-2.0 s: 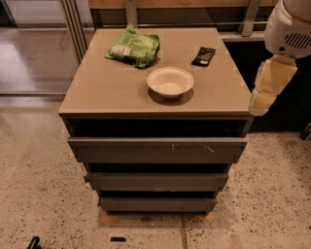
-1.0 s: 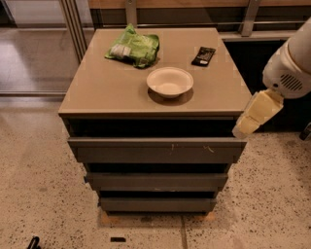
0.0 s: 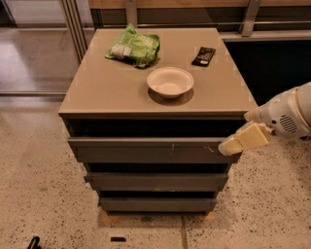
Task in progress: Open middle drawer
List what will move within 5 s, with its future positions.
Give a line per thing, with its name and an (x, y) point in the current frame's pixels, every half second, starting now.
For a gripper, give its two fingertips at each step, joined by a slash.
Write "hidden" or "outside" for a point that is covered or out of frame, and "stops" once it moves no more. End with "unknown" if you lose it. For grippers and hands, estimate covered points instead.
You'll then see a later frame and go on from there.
robot gripper: (222, 149)/(226, 142) (228, 137)/(231, 132) (231, 133)/(233, 129) (219, 148)/(221, 144) (209, 162)/(211, 159) (203, 171)/(204, 167) (202, 167)/(204, 164) (201, 170)/(202, 167) (199, 177)/(200, 173) (201, 178)/(202, 174) (203, 176)/(204, 172)

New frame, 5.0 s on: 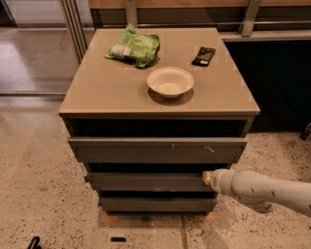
grey drawer: (157, 178) (157, 178) (157, 178) (157, 179) (157, 180) (157, 181) (157, 182) (157, 184) (157, 185) (157, 187) (158, 188)
robot gripper: (203, 176)/(204, 172) (201, 169)/(202, 166) (201, 171)/(203, 167) (202, 171)/(203, 168) (202, 172)/(204, 169) (203, 173)/(205, 170) (205, 176)/(206, 172) (207, 178)/(208, 174) (208, 180)/(209, 177) (209, 183)/(211, 180) (206, 186)/(208, 183)

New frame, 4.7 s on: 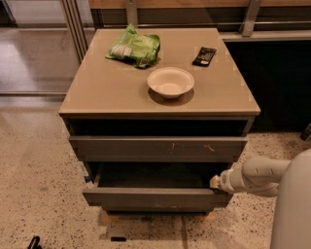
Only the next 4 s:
grey drawer: (157, 187) (158, 188) (158, 190) (158, 193) (158, 194) (157, 199) (158, 201) stops
robot gripper: (210, 184)/(211, 181) (204, 187)/(206, 183) (199, 190)/(200, 186) (196, 196)/(198, 192) (196, 198)/(198, 195) (196, 207)/(198, 203) (198, 210)/(199, 206) (197, 209)/(198, 205) (192, 204)/(194, 201)

